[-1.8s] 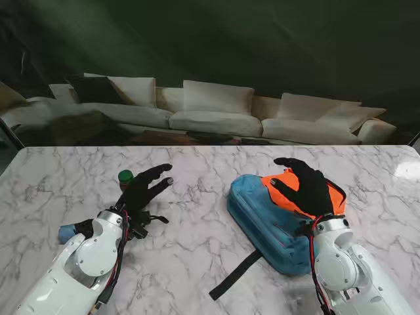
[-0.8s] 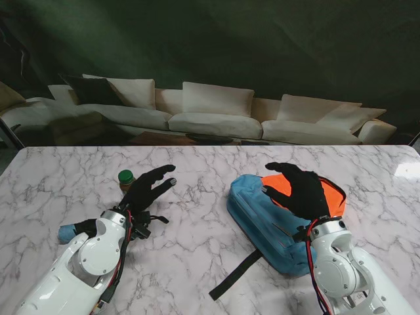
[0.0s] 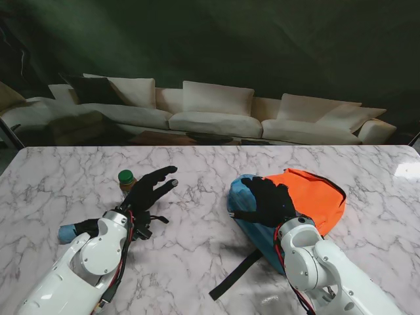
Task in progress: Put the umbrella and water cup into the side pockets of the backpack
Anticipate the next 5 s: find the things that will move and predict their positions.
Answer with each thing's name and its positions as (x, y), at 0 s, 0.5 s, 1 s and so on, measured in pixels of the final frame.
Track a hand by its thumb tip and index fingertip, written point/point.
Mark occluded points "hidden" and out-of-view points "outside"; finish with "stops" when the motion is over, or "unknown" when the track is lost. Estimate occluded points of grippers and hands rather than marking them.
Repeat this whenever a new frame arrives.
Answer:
orange and blue backpack: (286, 219) (286, 219) (286, 218) (271, 214) (236, 222) (220, 233) stops
right robot hand: (230, 214)/(241, 180) (237, 222)/(253, 190) (247, 222)/(254, 195) (246, 220)/(242, 199) (226, 235)/(214, 221) (216, 249)/(200, 241) (211, 262)/(201, 230) (217, 234)/(209, 205) (217, 206)/(211, 178) (224, 197)/(225, 171) (225, 198)/(232, 172)

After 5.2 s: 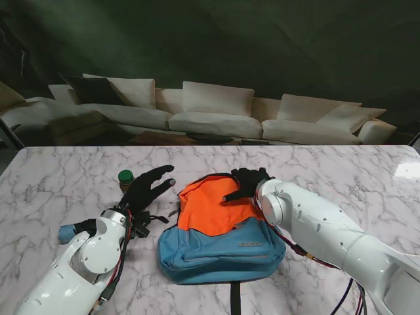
orange and blue backpack: (220, 234) (219, 234) (215, 234) (215, 229) (221, 213) (225, 213) (225, 220) (225, 223) (222, 226) (222, 221) (223, 212)
left robot hand: (175, 182)/(173, 167) (175, 182)/(174, 167) (175, 182)/(174, 167) (175, 182)/(174, 167) (175, 182)/(174, 167) (176, 181)/(175, 162) (179, 178)/(177, 144) (194, 179)/(197, 131) (210, 182)/(226, 137) (215, 175)/(232, 140) (218, 166)/(233, 143)
right robot hand: (223, 199)/(232, 172) (221, 200)/(231, 174) (223, 197)/(225, 174) (230, 185)/(229, 165) (238, 166)/(238, 147) (244, 166)/(243, 149) (247, 173)/(246, 158) (248, 176)/(245, 161) (241, 178)/(239, 163) (235, 181)/(234, 155) (231, 186)/(234, 144)

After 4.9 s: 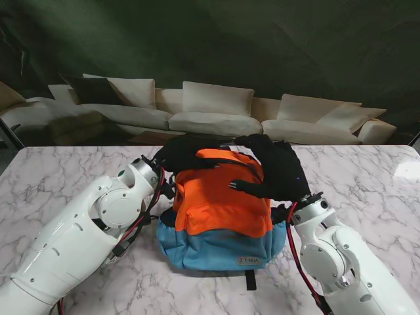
orange and blue backpack: (222, 213) (225, 211) (230, 209) (233, 211) (233, 210) (232, 211) (231, 211) stops
left robot hand: (219, 165)/(232, 140) (213, 172)/(234, 159) (215, 178)/(236, 159) (187, 190)/(194, 168) (177, 213)/(179, 200) (190, 223)/(194, 207) (182, 218)/(189, 202) (162, 197)/(172, 171) (130, 172)/(136, 138) (112, 195)/(111, 156) (119, 214)/(115, 178)
right robot hand: (230, 185)/(234, 141) (232, 193)/(237, 157) (248, 184)/(249, 161) (253, 188)/(254, 164) (252, 188)/(253, 163) (250, 187)/(251, 163) (249, 188)/(250, 163) (246, 187)/(248, 163) (243, 185)/(245, 161) (247, 184)/(249, 161) (248, 184)/(249, 161)

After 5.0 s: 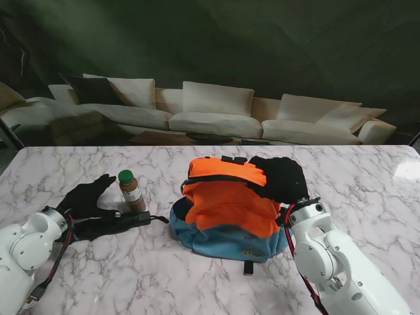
bottle with green cap: (133, 192) (133, 192) (134, 191) (140, 186) (135, 182) (144, 189) (165, 188) (180, 181) (187, 181) (187, 187) (183, 189)
left robot hand: (119, 214)/(115, 178) (132, 210)/(129, 176) (143, 206)/(139, 176) (150, 198)/(144, 181) (145, 197)/(141, 177) (153, 206)/(149, 185) (173, 207)/(170, 185) (187, 196)/(185, 176) (192, 195)/(190, 175) (193, 203)/(190, 181) (194, 207)/(188, 183)

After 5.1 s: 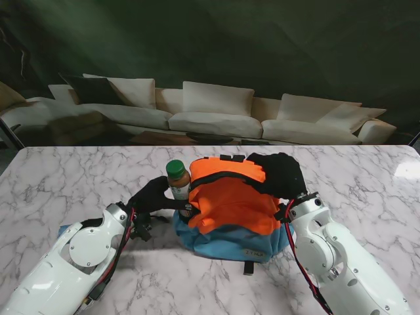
bottle with green cap: (182, 189) (187, 194) (184, 197) (183, 201) (184, 202) (184, 203) (184, 202) (186, 201) (186, 201) stops
left robot hand: (194, 207)/(188, 183) (197, 211)/(190, 187) (192, 212)/(187, 189) (189, 210)/(184, 189) (185, 197)/(188, 182) (178, 193)/(182, 177) (180, 188)/(190, 157) (208, 190)/(230, 138) (219, 182)/(233, 142) (220, 170)/(240, 158) (219, 167)/(242, 156)
right robot hand: (246, 181)/(247, 158) (245, 181)/(246, 158) (244, 181)/(246, 158) (245, 181)/(246, 158) (244, 181)/(246, 158) (244, 181)/(245, 158) (243, 181)/(245, 158) (243, 179)/(245, 156) (241, 182)/(243, 158) (242, 191)/(247, 163) (272, 188)/(270, 168)

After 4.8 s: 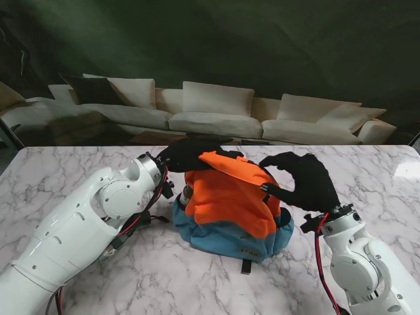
orange and blue backpack: (232, 208) (232, 209) (231, 213) (221, 219) (217, 223) (217, 224) (217, 224) (216, 224) (211, 225) (225, 203) (233, 191)
left robot hand: (219, 166)/(241, 155) (219, 169)/(242, 157) (222, 163)/(249, 160) (223, 165)/(244, 157) (216, 169)/(233, 160) (216, 169)/(234, 161) (216, 167)/(233, 149) (217, 169)/(234, 144) (207, 162)/(220, 133) (200, 154)/(209, 127) (202, 157)/(212, 125)
right robot hand: (261, 187)/(260, 164) (290, 189)/(287, 174) (266, 222)/(264, 195) (248, 235)/(249, 204) (275, 208)/(269, 196) (281, 182)/(266, 151) (221, 173)/(230, 145) (216, 189)/(218, 156) (222, 192)/(227, 164) (255, 178)/(253, 159) (266, 172)/(257, 154)

